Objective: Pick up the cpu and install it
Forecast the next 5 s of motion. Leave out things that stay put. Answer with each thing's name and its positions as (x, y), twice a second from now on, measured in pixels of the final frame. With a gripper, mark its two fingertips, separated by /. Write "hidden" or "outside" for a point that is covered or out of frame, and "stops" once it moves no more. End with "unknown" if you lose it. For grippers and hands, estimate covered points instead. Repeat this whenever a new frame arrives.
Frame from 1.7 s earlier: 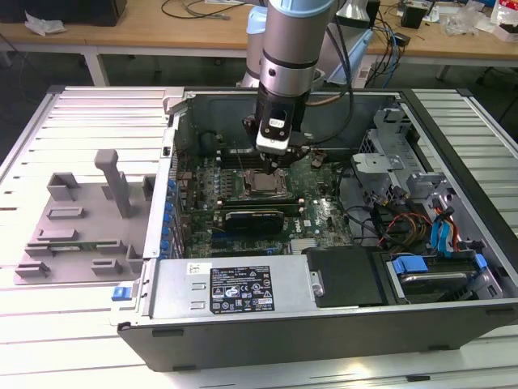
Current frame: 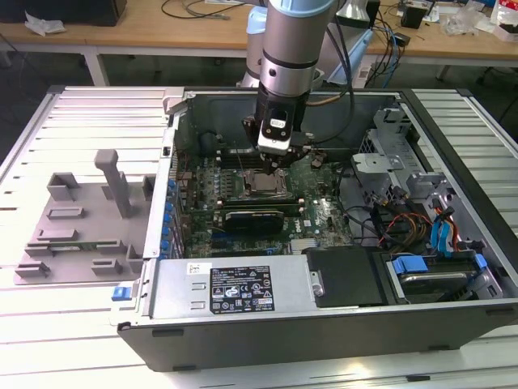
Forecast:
gripper: (270, 173)/(269, 173) (270, 174)/(269, 174) (269, 176)/(269, 175) (270, 177)/(269, 177) (270, 178)/(269, 178) (270, 178)/(269, 178) (257, 181)/(257, 181) (253, 183)/(253, 183) stops

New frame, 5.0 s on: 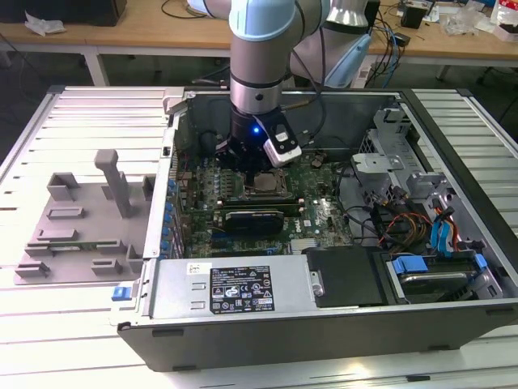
gripper: (250, 185)/(250, 185) (250, 186)/(250, 186) (250, 186)/(250, 186) (250, 183)/(250, 183) (250, 184)/(250, 184) (249, 185)/(248, 185) (249, 185)/(248, 185) (249, 184)/(248, 184) (249, 178)/(249, 178) (249, 169)/(249, 170) (254, 169)/(254, 169)

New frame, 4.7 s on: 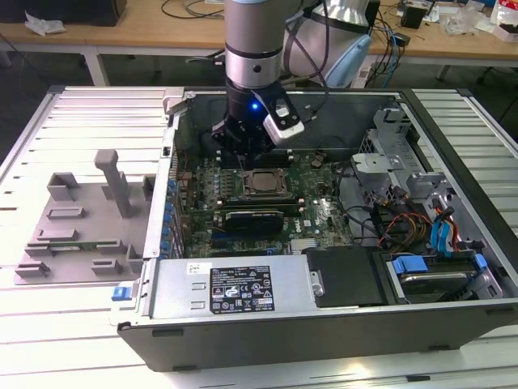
gripper: (249, 169)/(249, 169) (260, 169)/(260, 169) (271, 170)/(270, 170) (271, 166)/(271, 166) stops

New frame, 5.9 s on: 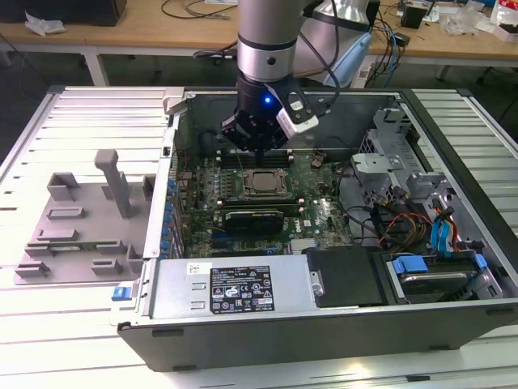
gripper: (260, 166)/(260, 166) (252, 166)/(252, 166) (247, 166)/(246, 166) (247, 161)/(246, 161) (245, 159)/(245, 159) (241, 157)/(240, 157) (233, 157)/(233, 157) (228, 156)/(228, 156) (228, 153)/(227, 153) (225, 150)/(225, 150) (224, 145)/(224, 145)

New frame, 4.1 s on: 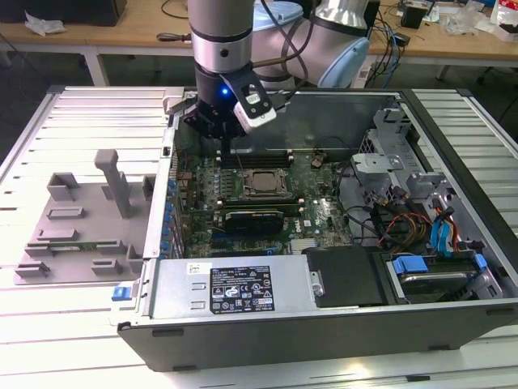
thin metal CPU socket lever: (240, 157) (240, 157) (240, 157) (240, 157) (250, 160) (260, 162) stops
gripper: (227, 153)/(227, 153) (225, 149)/(225, 149) (224, 144)/(224, 144) (227, 149)/(227, 149) (241, 151)/(241, 151) (251, 152)/(251, 152) (254, 158)/(254, 158) (259, 162)/(258, 162) stops

